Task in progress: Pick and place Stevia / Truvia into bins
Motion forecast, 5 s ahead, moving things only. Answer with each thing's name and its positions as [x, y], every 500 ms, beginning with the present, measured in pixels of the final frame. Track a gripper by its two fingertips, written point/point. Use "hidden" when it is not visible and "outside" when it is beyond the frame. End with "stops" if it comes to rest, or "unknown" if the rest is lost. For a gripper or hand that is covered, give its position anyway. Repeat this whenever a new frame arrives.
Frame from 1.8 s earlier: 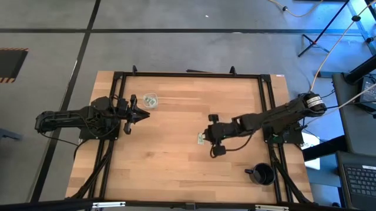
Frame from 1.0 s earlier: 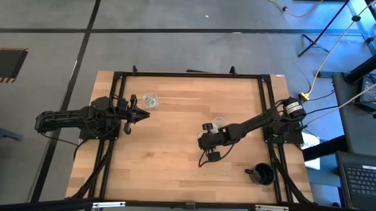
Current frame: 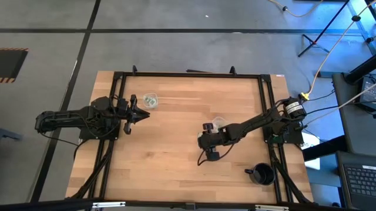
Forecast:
robot's right gripper: [202, 147]/[201, 140] [202, 145]/[201, 139] [203, 146]/[202, 140] [203, 144]/[203, 139] [203, 143]/[203, 139] [202, 142]/[202, 140] [201, 141]/[201, 140] [204, 139]/[204, 137] [219, 129]/[219, 127] stops

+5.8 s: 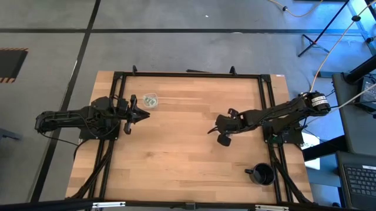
robot's left gripper: [150, 114]/[150, 116] [147, 115]/[146, 117] [140, 112]/[139, 114] [138, 109]/[138, 110] [143, 111]/[143, 113] [143, 98]/[144, 99] [141, 93]/[142, 94] stops
robot's right gripper: [220, 129]/[221, 126] [218, 123]/[218, 118] [228, 114]/[229, 108] [238, 112]/[239, 107] [239, 114]/[240, 110] [239, 106]/[241, 102] stops

